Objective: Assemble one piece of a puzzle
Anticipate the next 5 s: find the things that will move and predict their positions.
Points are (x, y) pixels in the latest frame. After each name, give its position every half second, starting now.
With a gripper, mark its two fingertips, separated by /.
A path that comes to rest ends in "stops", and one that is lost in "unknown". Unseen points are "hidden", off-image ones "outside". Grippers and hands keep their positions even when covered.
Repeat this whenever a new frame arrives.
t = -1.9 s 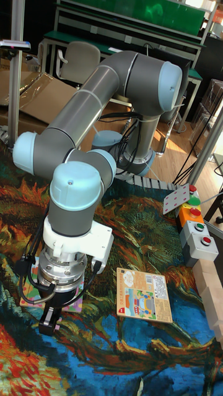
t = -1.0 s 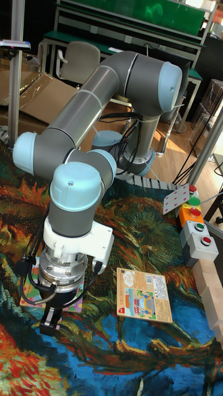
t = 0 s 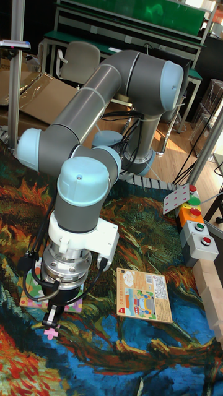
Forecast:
black two-finger gripper: (53, 326)/(53, 324) (53, 326)/(54, 324) (54, 327)/(55, 325) (54, 328)/(55, 323) (51, 333)/(57, 316) (47, 341)/(58, 309) (47, 346)/(59, 311) (46, 347)/(58, 312) (45, 348)/(57, 313) stops

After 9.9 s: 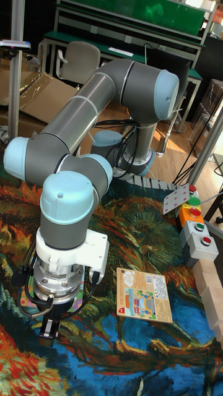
black two-finger gripper: (46, 346)/(57, 312) (46, 345)/(56, 314) (46, 345)/(56, 314) (45, 346)/(56, 313) (45, 344)/(54, 315) (44, 342)/(52, 318) (44, 341)/(52, 318) (44, 344)/(53, 316) (44, 347)/(55, 313) (44, 350)/(56, 314) (44, 353)/(56, 317)

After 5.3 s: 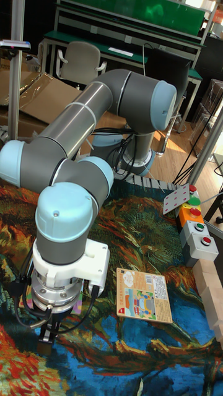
black two-finger gripper: (45, 354)/(56, 318) (45, 354)/(56, 318) (46, 352)/(57, 316) (47, 348)/(59, 313) (46, 346)/(58, 312) (45, 344)/(58, 310) (45, 342)/(57, 312) (45, 337)/(52, 321) (45, 333)/(46, 330) (46, 334)/(47, 332) (46, 335)/(47, 332)

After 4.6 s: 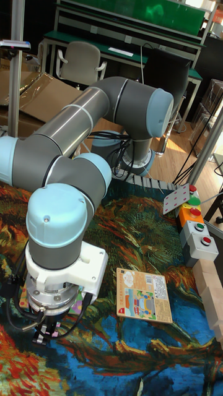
pink puzzle piece: (52, 330) (52, 330) (52, 330) (52, 330) (52, 330) (52, 330) (52, 330) (52, 331) (51, 332) (51, 334) (50, 335)
black two-finger gripper: (46, 335)/(47, 332) (46, 335)/(47, 332) (45, 335)/(47, 332) (45, 335)/(46, 332) (45, 335)/(46, 332) (45, 334)/(46, 332) (46, 334)/(47, 331) (47, 333)/(48, 331) (48, 333)/(49, 330) (49, 332)/(50, 330) (50, 332)/(51, 330)

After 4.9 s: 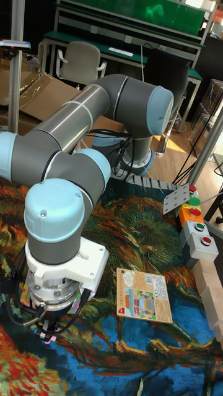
black two-finger gripper: (49, 332)/(50, 329) (52, 334)/(54, 332) (56, 337)/(57, 334) (57, 337)/(58, 334) (56, 335)/(57, 332) (56, 333)/(57, 331) (55, 334)/(56, 331) (55, 334)/(56, 332) (55, 334)/(56, 331) stops

